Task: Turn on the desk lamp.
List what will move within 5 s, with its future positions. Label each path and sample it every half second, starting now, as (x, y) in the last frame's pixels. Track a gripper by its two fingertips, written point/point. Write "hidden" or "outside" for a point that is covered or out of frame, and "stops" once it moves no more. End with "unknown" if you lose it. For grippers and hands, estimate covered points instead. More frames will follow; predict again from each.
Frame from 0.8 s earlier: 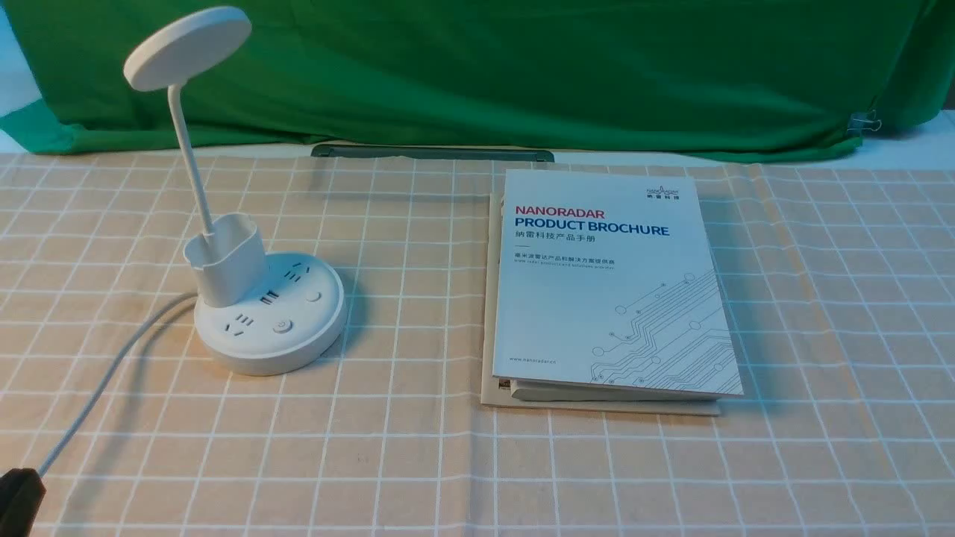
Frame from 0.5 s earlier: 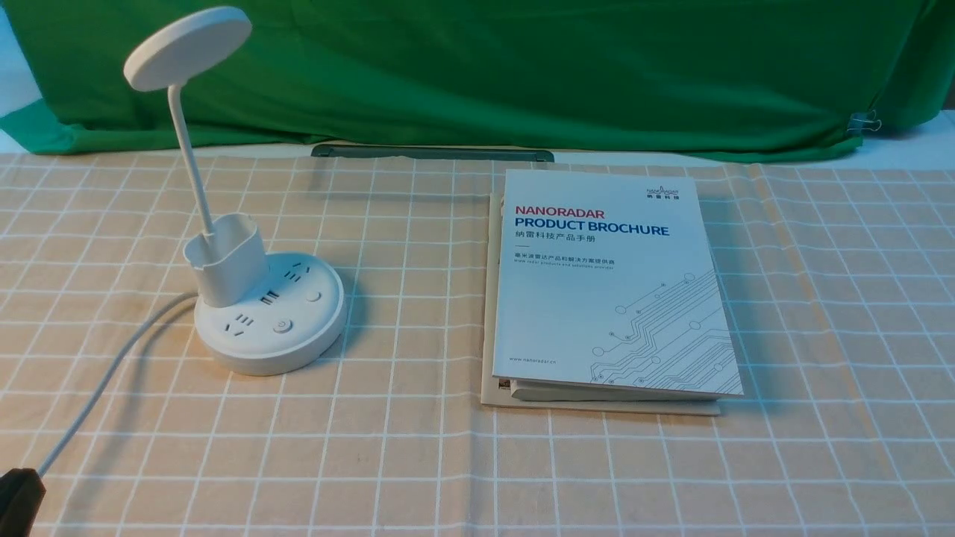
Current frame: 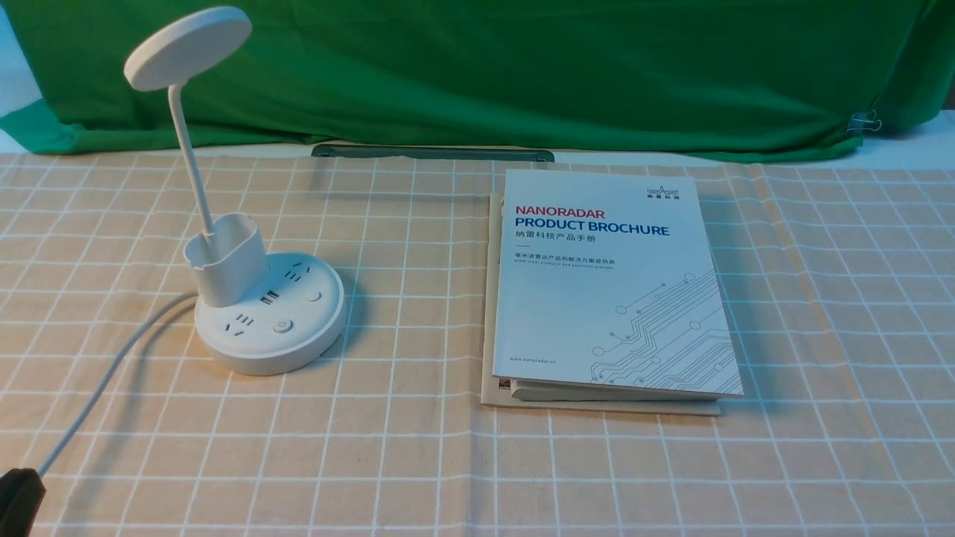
robot's left gripper: (38, 480)/(38, 480) (33, 473)/(34, 473) outside outside (316, 393)/(316, 393) (409, 312)/(409, 312) (349, 271)/(349, 272) (335, 273)/(335, 273) (338, 280)/(339, 280) (341, 278)/(342, 278) (392, 321)/(392, 321)

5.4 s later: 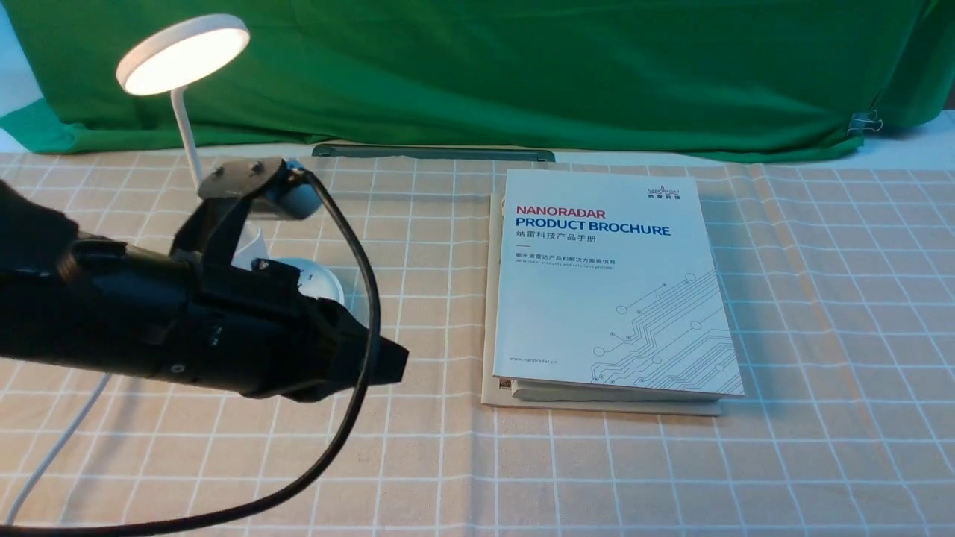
robot's left gripper: (411, 368)/(411, 368) (243, 259)/(243, 259) outside (35, 483)/(36, 483) stops

